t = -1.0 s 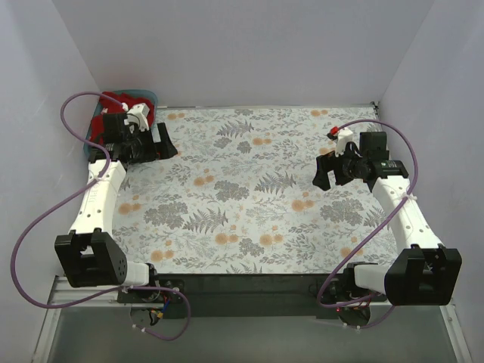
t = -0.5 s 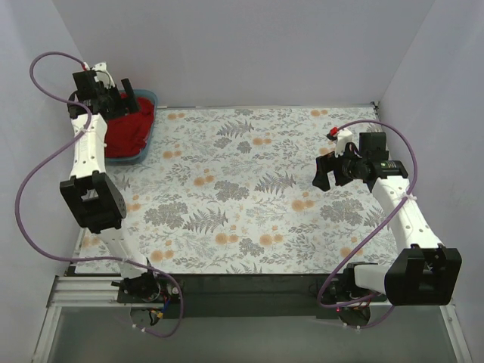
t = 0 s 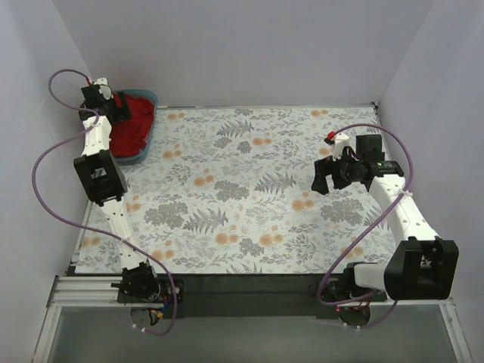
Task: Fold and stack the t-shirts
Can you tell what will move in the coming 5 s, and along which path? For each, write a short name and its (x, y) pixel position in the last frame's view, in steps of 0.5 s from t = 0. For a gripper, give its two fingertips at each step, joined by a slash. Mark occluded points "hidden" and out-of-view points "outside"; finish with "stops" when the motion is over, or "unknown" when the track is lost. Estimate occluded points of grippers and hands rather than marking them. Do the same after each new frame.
dark red t-shirt: (127, 126) (127, 125) (124, 118) (118, 49) (232, 106) (284, 194) (284, 194) (284, 194) (272, 205) (267, 209) (267, 208)
robot's left gripper: (107, 120)/(129, 115) (120, 119)/(121, 119) (112, 80)/(114, 79) outside outside/(188, 3) (180, 131)/(199, 135) (220, 172)/(237, 180) (220, 185)/(231, 189) (190, 183)/(192, 183) (219, 143)/(235, 152) (233, 180)/(238, 183)
robot's right gripper: (312, 187)/(331, 178) (311, 190)/(329, 181) (312, 189)/(330, 181) (314, 188)/(333, 179) (319, 187)/(338, 179) (334, 187)/(354, 179) (348, 210)/(367, 202) (351, 214)/(363, 208) (347, 224)/(347, 224) stops

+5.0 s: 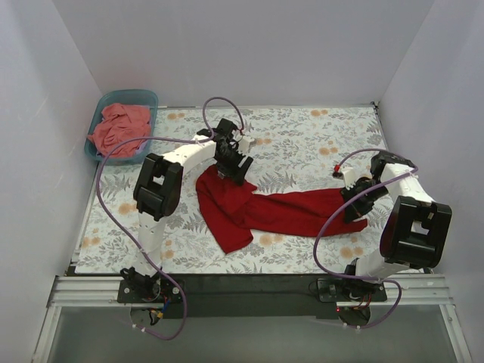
dark red t-shirt: (267, 209) (263, 166) (277, 152) (254, 184) (247, 190) stops
robot's left gripper: (230, 177)/(242, 185) (217, 97)/(218, 97) (197, 95)/(199, 96) (186, 193)/(195, 201) (197, 136)/(209, 140) (212, 134)/(227, 138) (221, 130)/(237, 136) (230, 131)/(231, 132) (209, 127)/(211, 127) (216, 131)/(217, 131) (215, 132)/(217, 132)
robot's right gripper: (345, 221)/(345, 221) (350, 165)/(350, 165) (361, 141)/(361, 141) (347, 201)/(354, 195) (333, 176)/(339, 173) (334, 178)/(346, 173) (333, 181)/(340, 177) (332, 179)/(332, 179) (331, 213)/(338, 200) (331, 168)/(341, 158) (330, 178)/(331, 177)

